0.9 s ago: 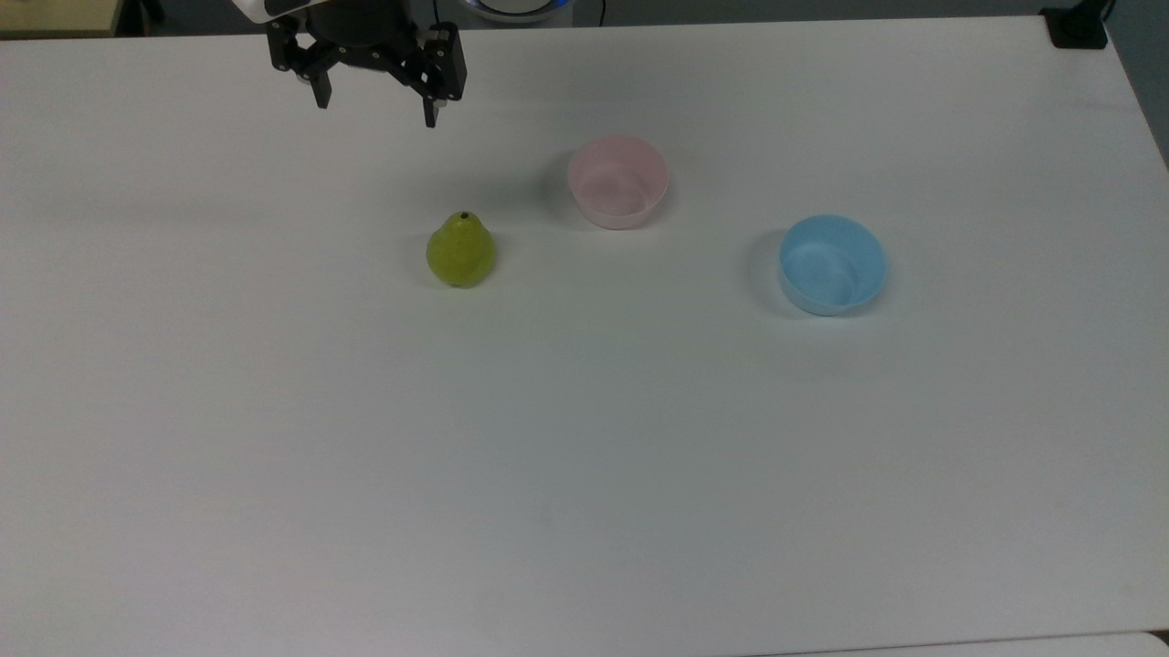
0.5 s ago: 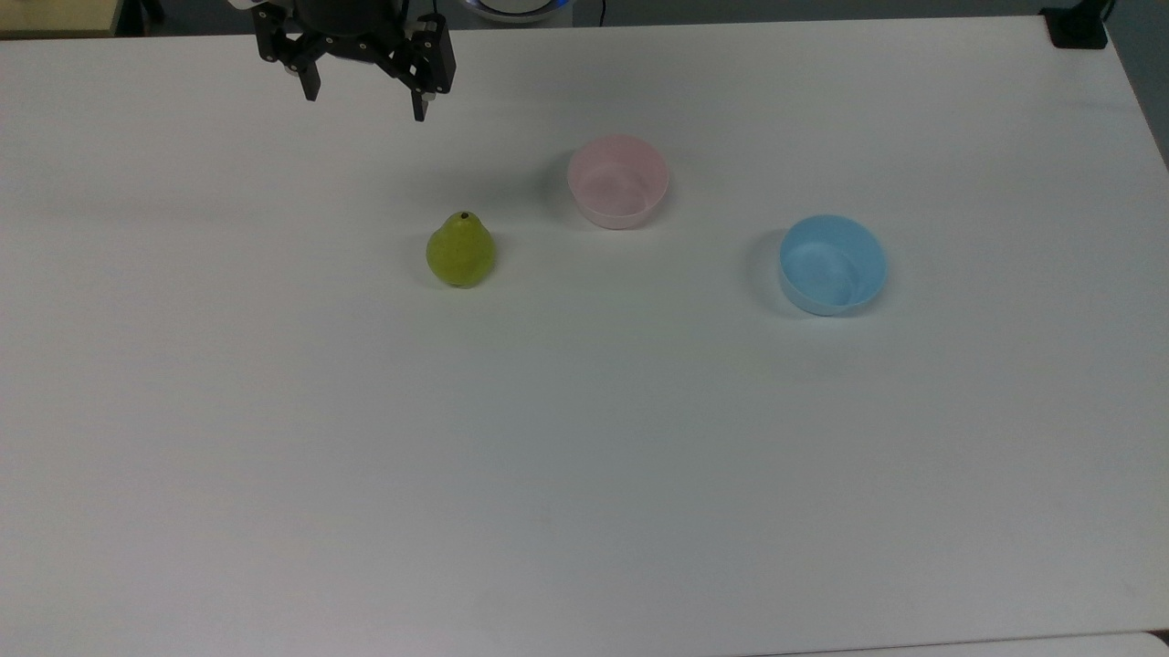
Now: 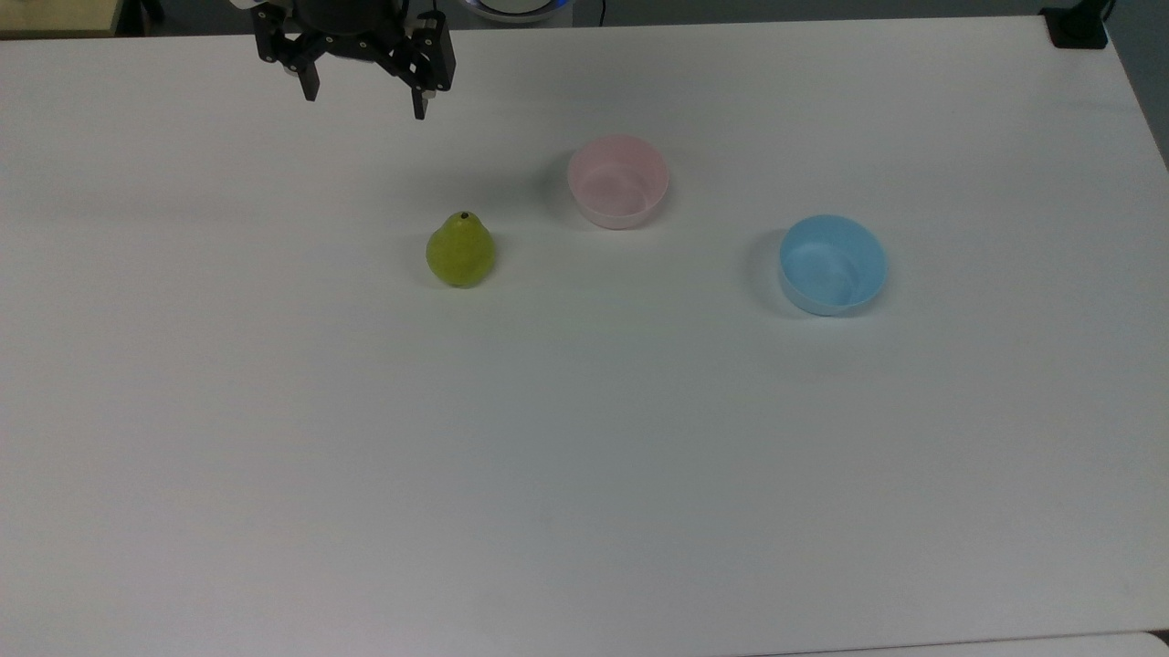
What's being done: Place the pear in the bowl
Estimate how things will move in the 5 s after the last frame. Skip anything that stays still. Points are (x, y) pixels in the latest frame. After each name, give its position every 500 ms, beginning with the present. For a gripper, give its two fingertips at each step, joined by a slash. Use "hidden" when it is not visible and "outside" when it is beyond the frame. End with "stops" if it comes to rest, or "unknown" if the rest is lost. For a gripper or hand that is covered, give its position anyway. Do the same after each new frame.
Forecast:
green pear: (460, 250) (460, 250) (460, 250) (460, 250) (460, 250) (466, 229) (543, 179) (629, 153) (630, 172) (617, 176) (613, 175)
gripper: (320, 95)/(417, 112) (347, 134)/(439, 143) (400, 208)/(483, 210) (426, 246)/(504, 244) (432, 249)/(489, 248) (424, 236)/(485, 235) (508, 173)/(571, 166) (612, 152)/(666, 137) (612, 173)/(661, 158) (603, 178)/(671, 161) (562, 156)/(643, 147)

